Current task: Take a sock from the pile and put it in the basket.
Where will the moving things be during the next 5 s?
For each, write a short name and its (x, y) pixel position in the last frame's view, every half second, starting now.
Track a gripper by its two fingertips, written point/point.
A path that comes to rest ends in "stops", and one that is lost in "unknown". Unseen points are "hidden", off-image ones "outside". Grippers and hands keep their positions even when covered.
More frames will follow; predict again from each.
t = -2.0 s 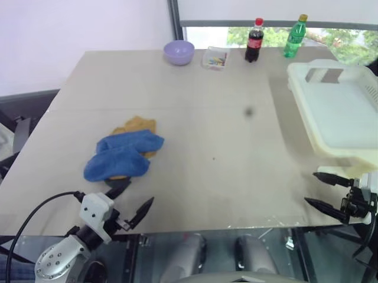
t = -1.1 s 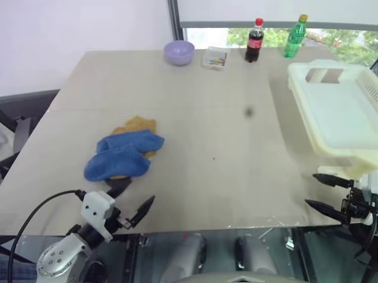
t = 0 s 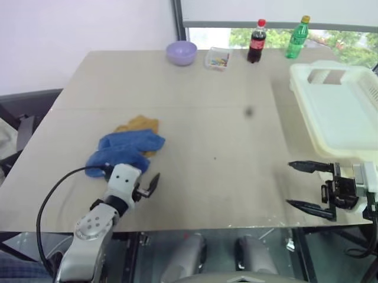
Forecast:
blue sock: (118, 163) (119, 162) (129, 163) (138, 164) (149, 163) (199, 163) (226, 164) stops
blue sock: (131, 142) (133, 141) (134, 142) (136, 142) (139, 141) (138, 142) (137, 143) (137, 143) (137, 143) (138, 144) (148, 139)
left gripper: (131, 161)/(159, 173) (142, 162)/(151, 166) (155, 164)/(162, 167) (167, 166)/(173, 169) (180, 165)/(184, 167) (229, 169)/(233, 171) (240, 163)/(247, 166) (202, 150)/(215, 154) (164, 137)/(182, 142) (161, 136)/(165, 137) (174, 127)/(178, 128)
right gripper: (288, 164)/(286, 200) (288, 163)/(284, 199) (288, 162)/(283, 197) (288, 162)/(283, 196) (288, 161)/(282, 195) (287, 160)/(281, 193) (285, 160)/(279, 193) (284, 160)/(278, 192) stops

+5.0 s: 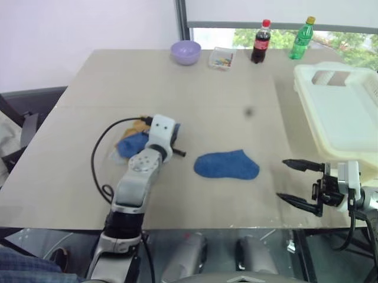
blue sock: (148, 139) (201, 132) (214, 133) (225, 134) (224, 134) (220, 135) (219, 136) (220, 134) (215, 139) (217, 162) (223, 166)
left gripper: (174, 127)/(178, 128) (224, 125)/(228, 126) (232, 122)/(242, 129) (216, 118)/(230, 128) (193, 126)/(207, 135) (195, 129)/(209, 136) (198, 135)/(207, 140) (202, 136)/(205, 138) (193, 140)/(196, 142) (194, 163)/(197, 165) (204, 165)/(207, 166)
right gripper: (282, 161)/(276, 193) (281, 159)/(274, 190) (287, 147)/(275, 174) (288, 130)/(272, 151) (258, 135)/(242, 143) (240, 134)/(237, 137) (239, 135)/(237, 137) (238, 135)/(236, 137) (236, 141)/(234, 142) (239, 160)/(237, 162) (245, 164)/(243, 166)

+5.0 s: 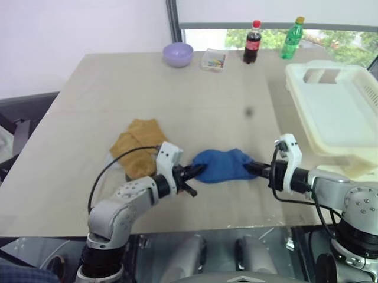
left gripper: (204, 165)/(207, 166) (206, 166)/(209, 168) (207, 167)/(210, 169) (209, 167)/(211, 169) (209, 167)/(212, 169) (209, 167)/(211, 169) (200, 160)/(217, 170) (196, 161)/(213, 170) (197, 165)/(209, 168) (200, 166)/(204, 164) (193, 168)/(195, 166)
right gripper: (245, 164)/(243, 166) (250, 162)/(248, 163) (251, 165)/(249, 167) (248, 151)/(241, 161) (237, 151)/(227, 163) (233, 153)/(223, 163) (239, 150)/(229, 160) (239, 158)/(229, 168) (237, 162)/(228, 173) (234, 163)/(225, 175) (232, 164)/(224, 175)

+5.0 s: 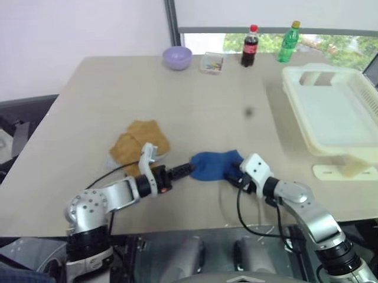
blue sock: (221, 166) (223, 165) (230, 164) (235, 163) (238, 163) (240, 162) (243, 159) (252, 144) (260, 129) (293, 113) (337, 109)
blue sock: (221, 165) (223, 163) (230, 163) (235, 162) (238, 162) (240, 162) (243, 159) (252, 144) (260, 129) (293, 112) (337, 108)
left gripper: (193, 168)/(195, 166) (214, 159)/(217, 156) (221, 156)/(224, 153) (225, 153)/(228, 151) (229, 151)/(231, 148) (233, 149)/(235, 146) (234, 147)/(237, 146) (232, 142)/(241, 151) (230, 137)/(244, 156) (236, 131)/(251, 156) (245, 123)/(260, 150)
right gripper: (232, 164)/(224, 175) (230, 162)/(223, 175) (232, 163)/(224, 175) (239, 163)/(230, 174) (243, 159)/(233, 170) (248, 155)/(236, 166) (242, 158)/(235, 162) (251, 144)/(246, 147) (259, 130)/(256, 133) (291, 114)/(288, 117) (336, 107)/(334, 109)

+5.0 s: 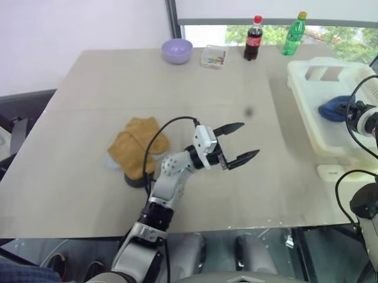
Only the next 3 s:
blue sock: (337, 109) (344, 111) (352, 114) (359, 117) stops
blue sock: (337, 108) (344, 110) (352, 114) (359, 117) stops
left gripper: (245, 123)/(260, 150) (241, 124)/(256, 150) (237, 125)/(253, 151) (234, 126)/(249, 151) (223, 135)/(238, 158) (194, 161)/(213, 179) (167, 192)/(189, 208)
right gripper: (336, 107)/(334, 109) (344, 108)/(343, 111) (351, 113)/(349, 116) (358, 117)/(356, 121) (351, 98)/(353, 126) (283, 135)/(269, 151) (291, 173)/(285, 195)

